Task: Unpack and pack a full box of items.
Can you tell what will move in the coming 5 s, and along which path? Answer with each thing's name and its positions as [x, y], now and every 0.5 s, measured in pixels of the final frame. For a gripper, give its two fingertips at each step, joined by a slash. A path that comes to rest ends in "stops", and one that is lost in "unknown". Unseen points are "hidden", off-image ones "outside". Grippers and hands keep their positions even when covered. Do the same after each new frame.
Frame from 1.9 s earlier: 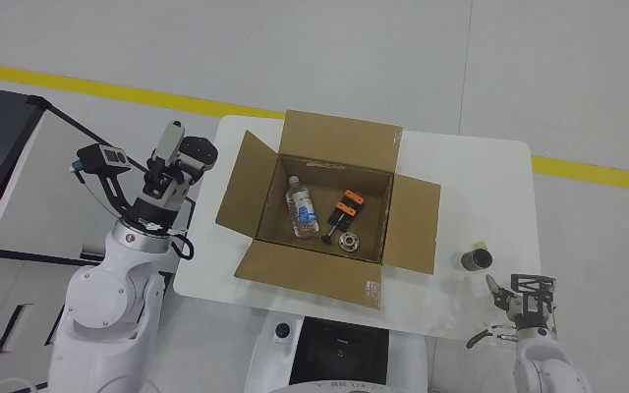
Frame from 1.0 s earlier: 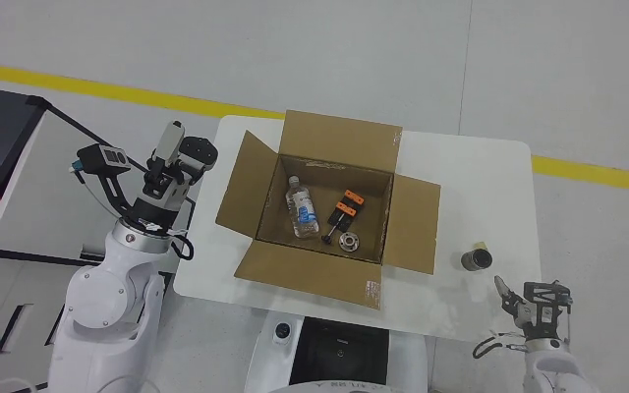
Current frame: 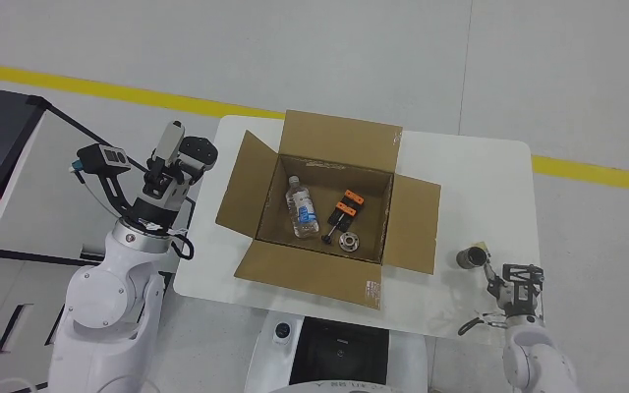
robot's right gripper: [482, 264]/[527, 268] [482, 257]/[518, 260] [509, 260]/[544, 264] [520, 265]/[586, 273] [528, 259]/[586, 265] [506, 256]/[533, 252] [488, 263]/[511, 257] [475, 259]/[498, 252] [480, 249]/[500, 245] [473, 252]/[492, 249] [479, 250]/[498, 249]

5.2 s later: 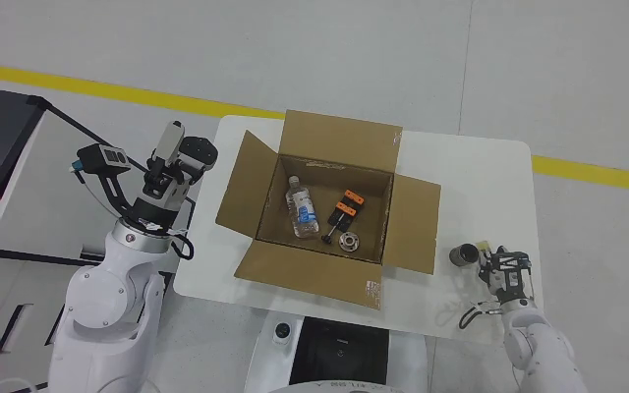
dark metal cylinder: [464, 254] [464, 254] [464, 254] [464, 254] [464, 254] [463, 253] [462, 251] [463, 242] [463, 238] stops
small brass fitting: [485, 250] [485, 250] [484, 247] [474, 243] [468, 242] [468, 242] [469, 242] [471, 242] stops
robot's right gripper: [476, 251]/[497, 249] [479, 251]/[486, 250] [506, 238]/[506, 237] [508, 244]/[509, 244] [480, 257]/[502, 253] [476, 266]/[477, 265] [457, 266]/[457, 265] [455, 252]/[455, 252] [459, 249]/[459, 249] [485, 250]/[496, 250] [463, 247]/[486, 246]

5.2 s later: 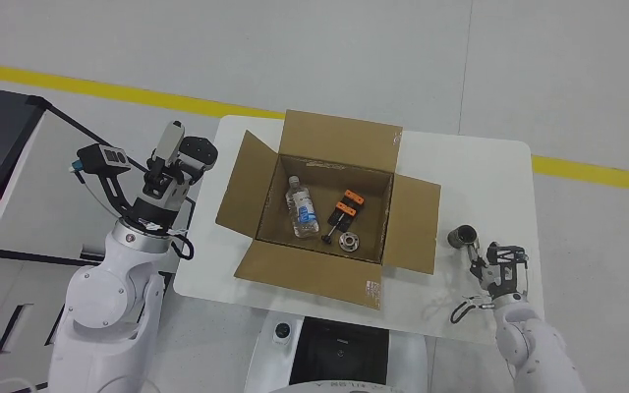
small brass fitting: [474, 242] [472, 242] [476, 241] [476, 245] [469, 250] [464, 251] [463, 250] [461, 250] [455, 250] stops
robot's right gripper: [466, 246]/[488, 245] [461, 244]/[480, 244] [470, 244]/[478, 244] [482, 236]/[490, 236] [496, 242]/[496, 242] [477, 255]/[498, 253] [463, 253]/[488, 248] [453, 253]/[478, 248] [443, 253]/[466, 248] [448, 252]/[473, 246] [429, 255]/[474, 246]

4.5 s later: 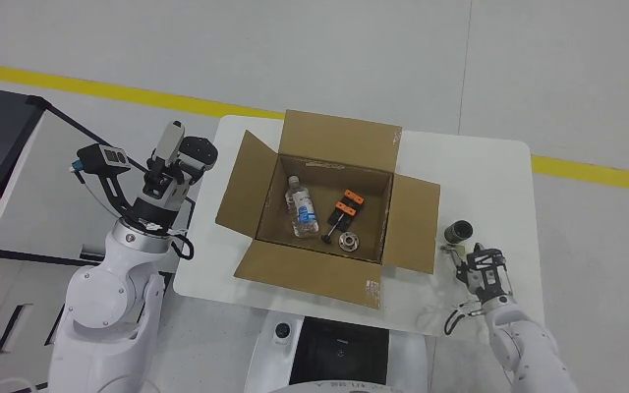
small brass fitting: [453, 250] [452, 250] [451, 249] [452, 247] [454, 246] [451, 245] [446, 242] stops
robot's right gripper: [448, 252]/[473, 246] [429, 255]/[474, 246] [440, 246]/[462, 242] [444, 249]/[462, 246] [443, 251]/[462, 248] [448, 250]/[456, 249] [453, 256]/[454, 256] [454, 260]/[454, 260] [446, 249]/[462, 242] [440, 259]/[445, 255] [422, 263]/[436, 247]

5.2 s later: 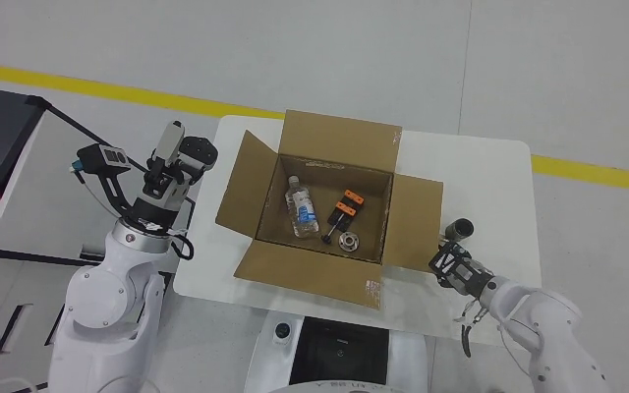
robot's right gripper: [422, 264]/[436, 247] [440, 261]/[455, 243] [435, 266]/[443, 251] [441, 263]/[450, 248] [437, 256]/[446, 241] [433, 252]/[444, 235] [433, 250]/[444, 234] [427, 248]/[438, 231] [425, 238]/[436, 222] [423, 237]/[436, 218] [420, 233]/[434, 212]

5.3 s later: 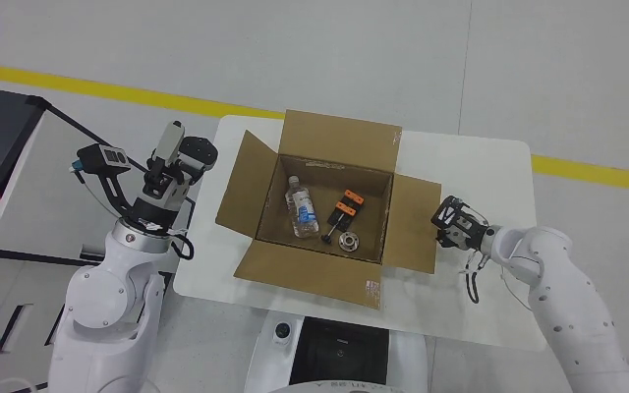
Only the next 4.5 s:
robot's right gripper: [420, 233]/[434, 212] [420, 230]/[437, 205] [432, 222]/[447, 202] [430, 227]/[441, 212] [427, 228]/[434, 218] [427, 230]/[434, 220] [427, 230]/[432, 222] [424, 224]/[430, 215] [426, 220]/[432, 213] [435, 215]/[442, 207]

